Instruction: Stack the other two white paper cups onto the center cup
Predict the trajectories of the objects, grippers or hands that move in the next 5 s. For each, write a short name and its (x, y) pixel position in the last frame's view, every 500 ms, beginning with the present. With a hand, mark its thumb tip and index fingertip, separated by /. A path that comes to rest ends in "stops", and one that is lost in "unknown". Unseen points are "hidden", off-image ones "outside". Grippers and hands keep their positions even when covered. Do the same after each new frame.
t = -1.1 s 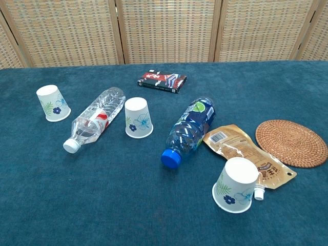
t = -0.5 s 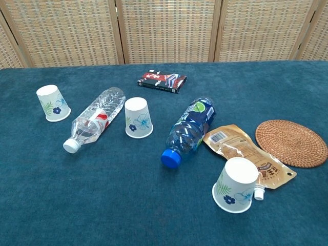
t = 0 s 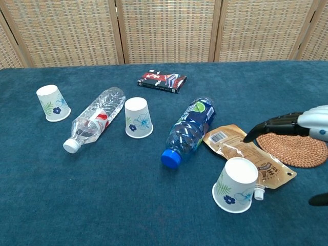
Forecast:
white floral paper cup: (235, 185) (235, 184) (233, 172) (211, 128) (168, 83) (134, 90) (136, 106) (137, 114) stops
left robot hand: outside outside outside outside outside outside outside outside (0, 79)/(5, 35) (20, 94)/(36, 51) (42, 105)/(59, 75)
right robot hand: (310, 202)/(245, 141) (265, 201)/(221, 160) (244, 178)/(219, 157) (220, 130)/(200, 113) (172, 83)/(156, 69) (132, 90)/(119, 76) (144, 94)/(114, 56) (186, 79)/(147, 31) (277, 90)/(255, 36) outside outside

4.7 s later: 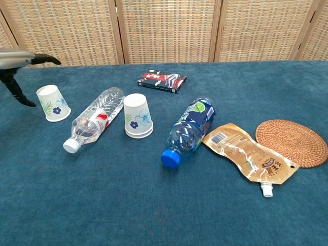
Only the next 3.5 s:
white floral paper cup: (53, 104) (53, 102) (56, 87) (98, 65) (132, 68) (138, 81) (136, 99) (137, 110)
left robot hand: (35, 106)/(60, 64) (47, 105)/(59, 83) (54, 90)/(61, 76) (95, 69)/(104, 52) (129, 72)/(140, 55) (135, 85)/(146, 69) (130, 92)/(153, 60) (93, 84)/(114, 31)

